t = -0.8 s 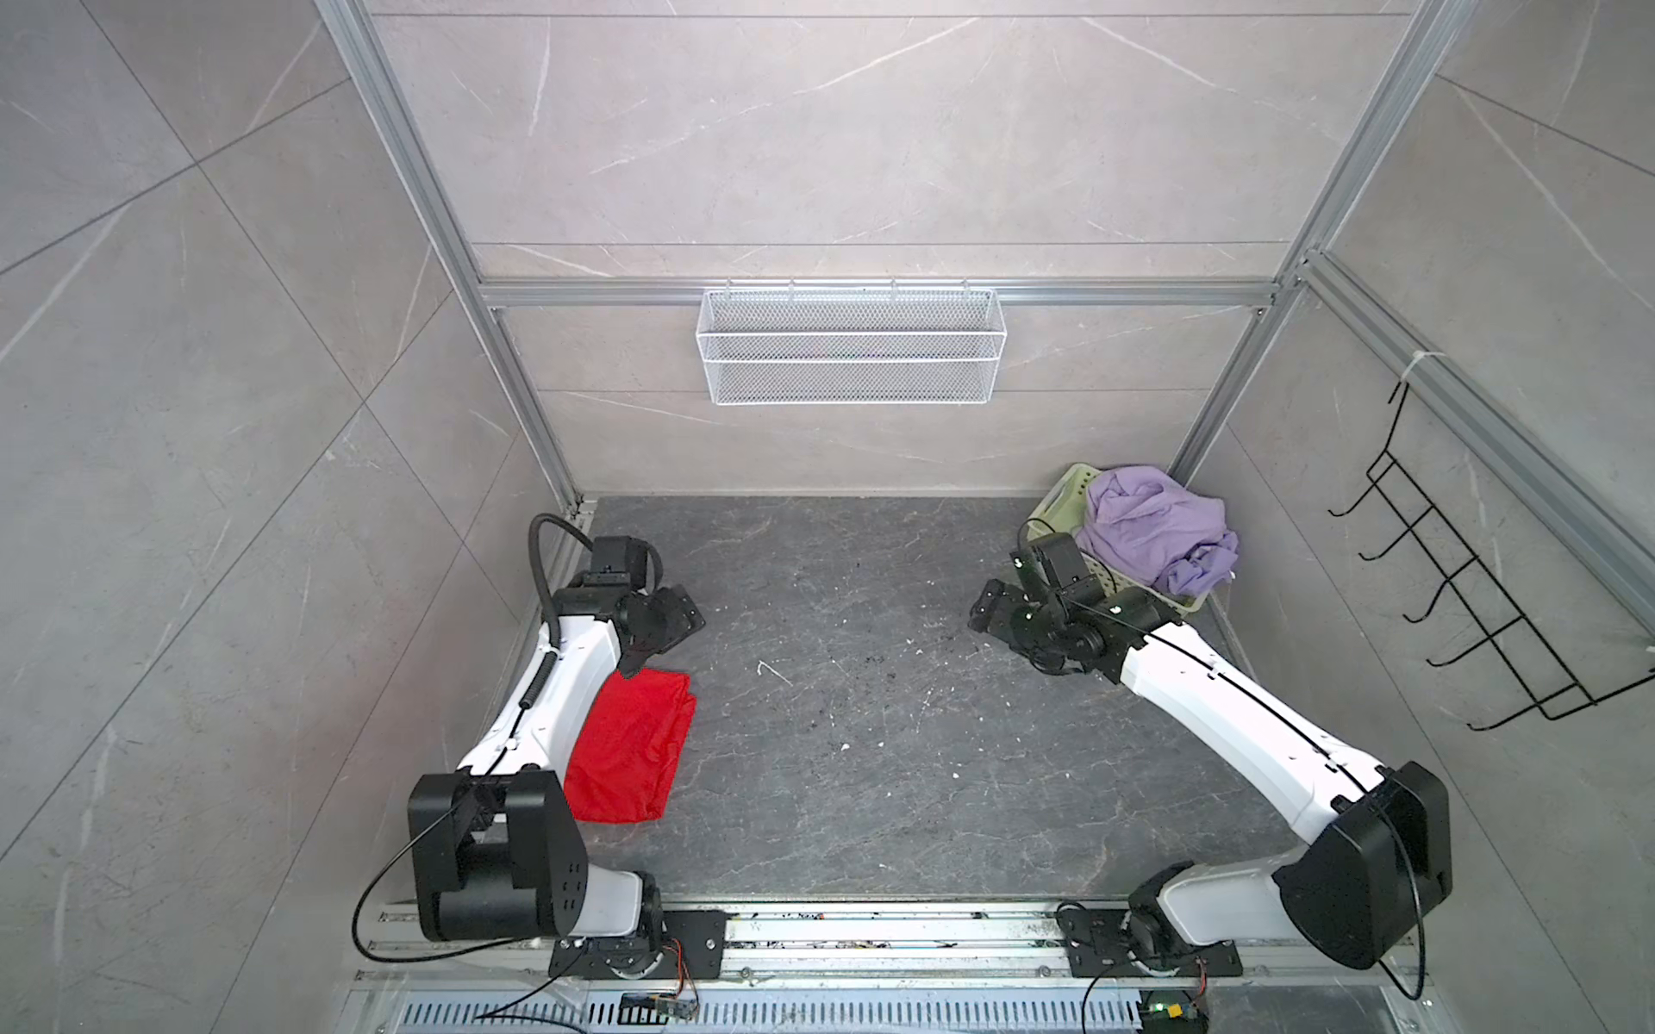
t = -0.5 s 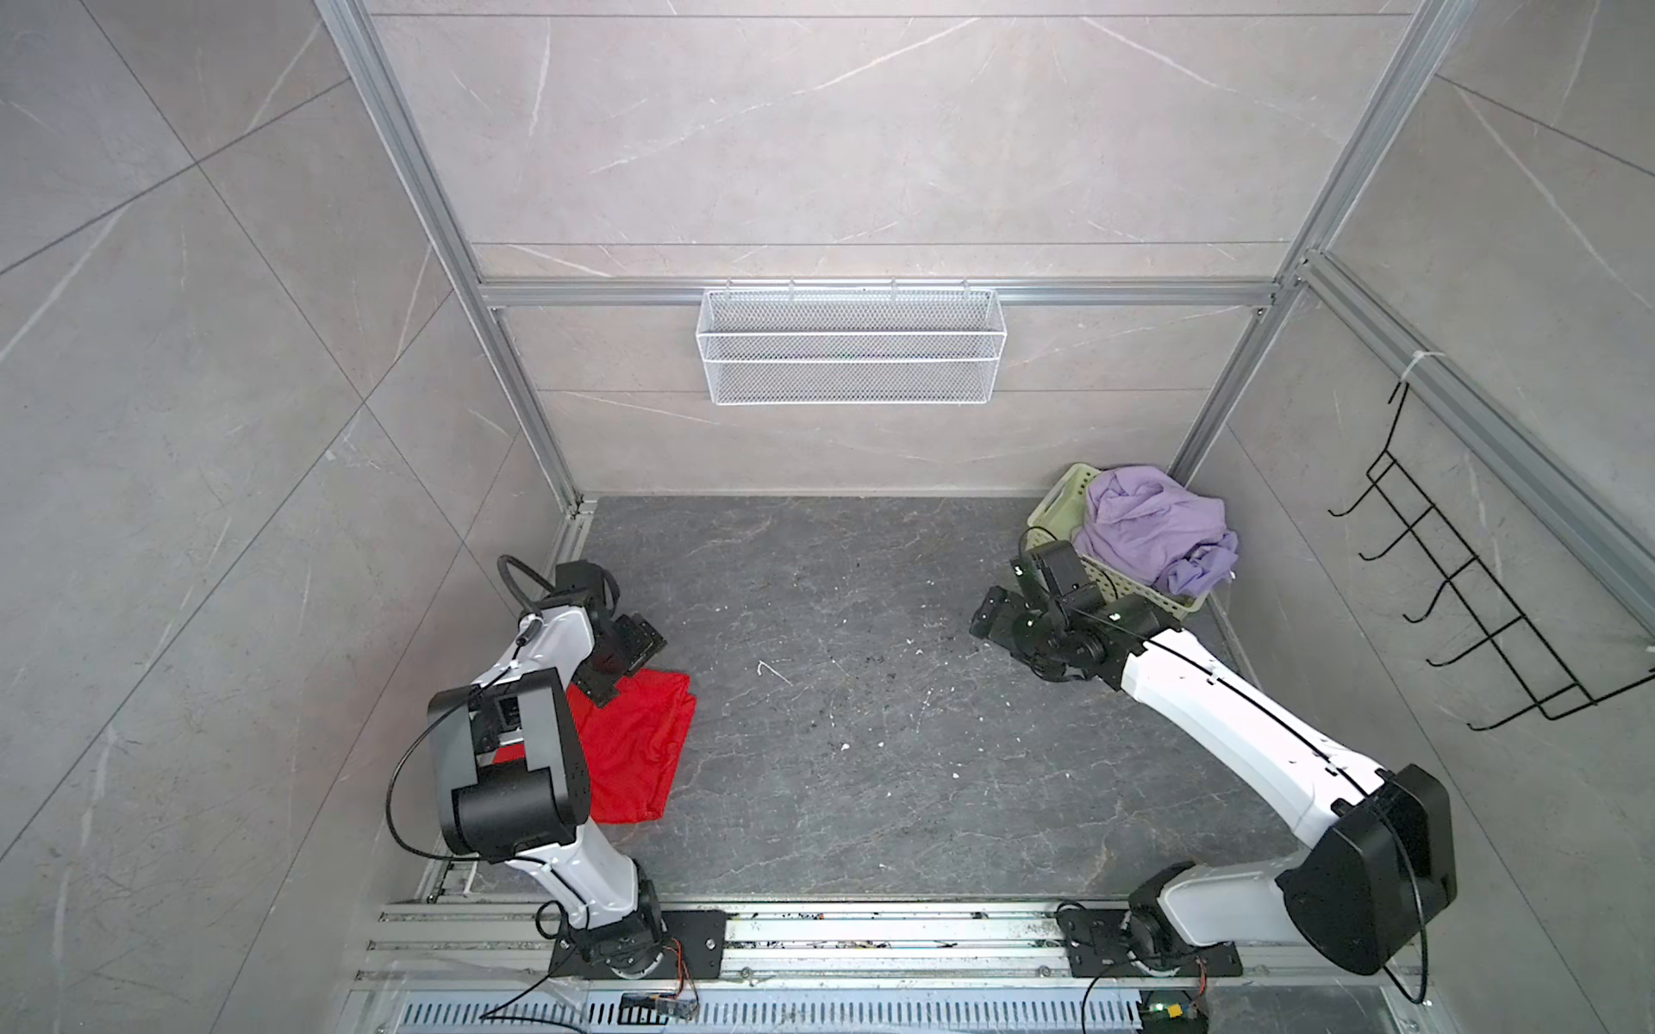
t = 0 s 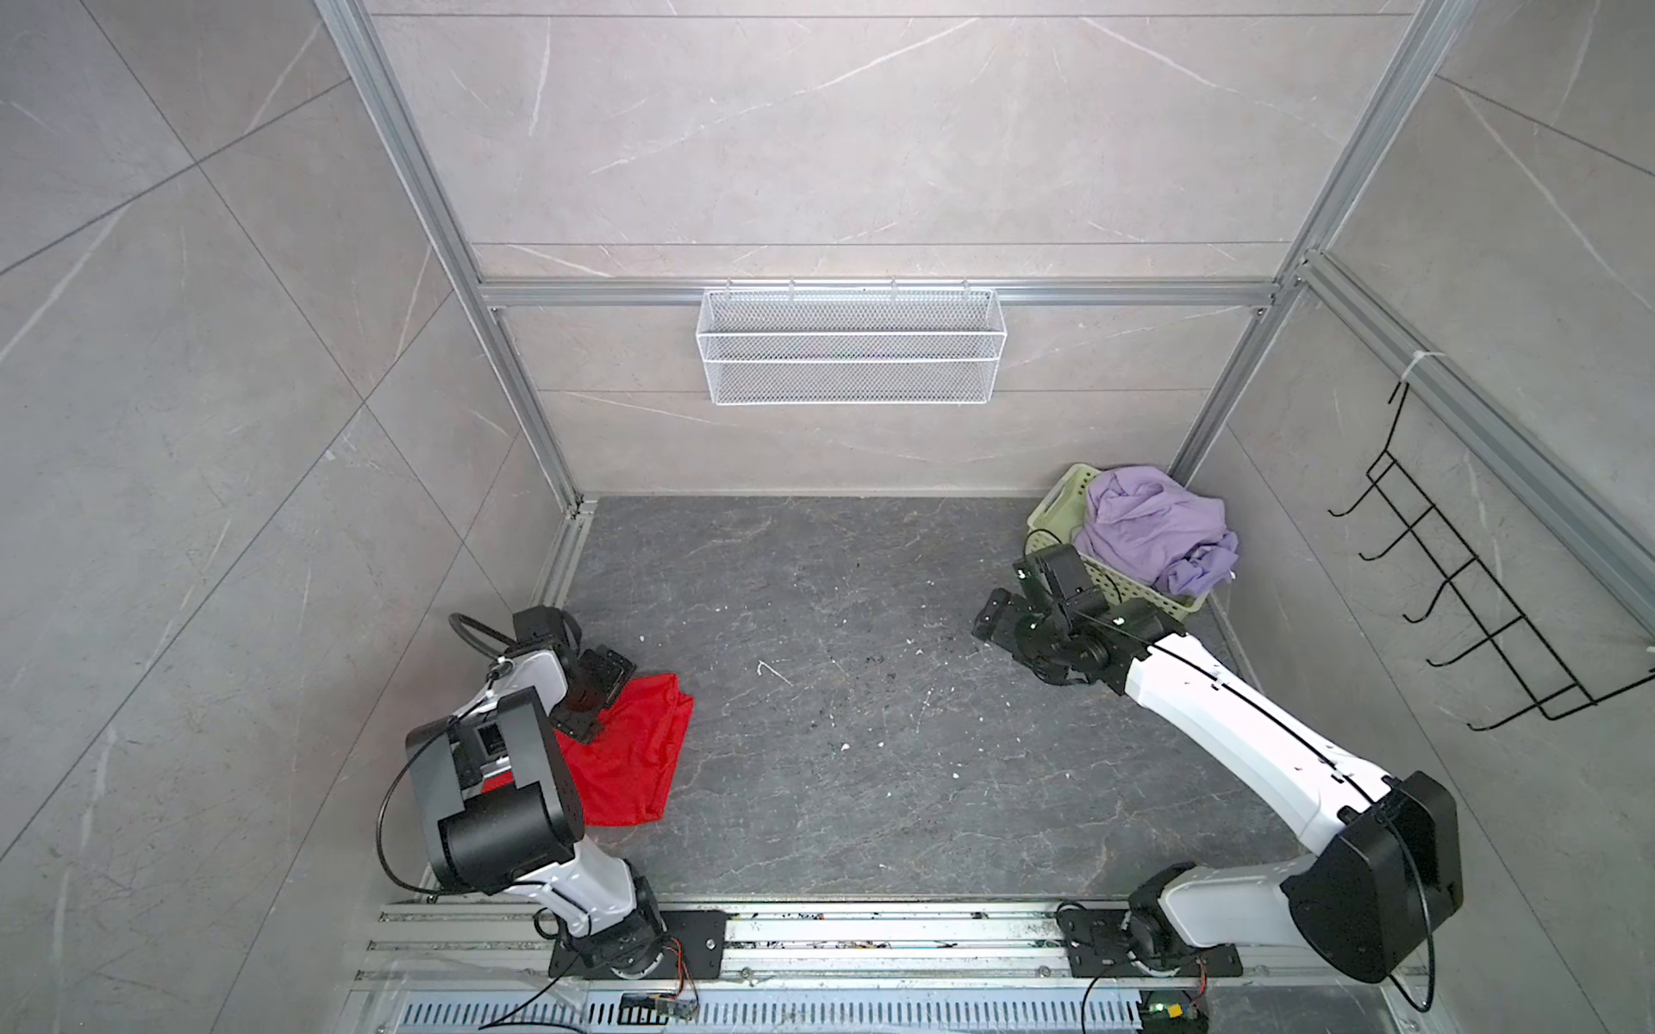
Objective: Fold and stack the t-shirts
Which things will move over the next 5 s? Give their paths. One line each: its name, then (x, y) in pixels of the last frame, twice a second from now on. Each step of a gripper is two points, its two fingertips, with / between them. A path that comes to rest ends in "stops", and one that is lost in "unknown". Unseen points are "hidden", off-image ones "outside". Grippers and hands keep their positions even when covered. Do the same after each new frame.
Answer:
robot's left gripper: (600, 724)/(628, 679) (584, 746)/(610, 698) (574, 732)/(605, 683) (561, 643)/(599, 591) (611, 587)/(668, 557) (601, 661)/(664, 641) (605, 675)/(666, 658) (613, 663)/(673, 649) stops
robot's right gripper: (978, 620)/(1026, 649) (978, 620)/(1026, 650) (975, 616)/(1024, 645) (1002, 584)/(1054, 616) (1102, 574)/(1168, 619) (1169, 616)/(1245, 664) (1154, 629)/(1232, 671) (1119, 653)/(1195, 680) (1061, 646)/(1128, 656) (1053, 632)/(1117, 637) (1047, 634)/(1109, 638)

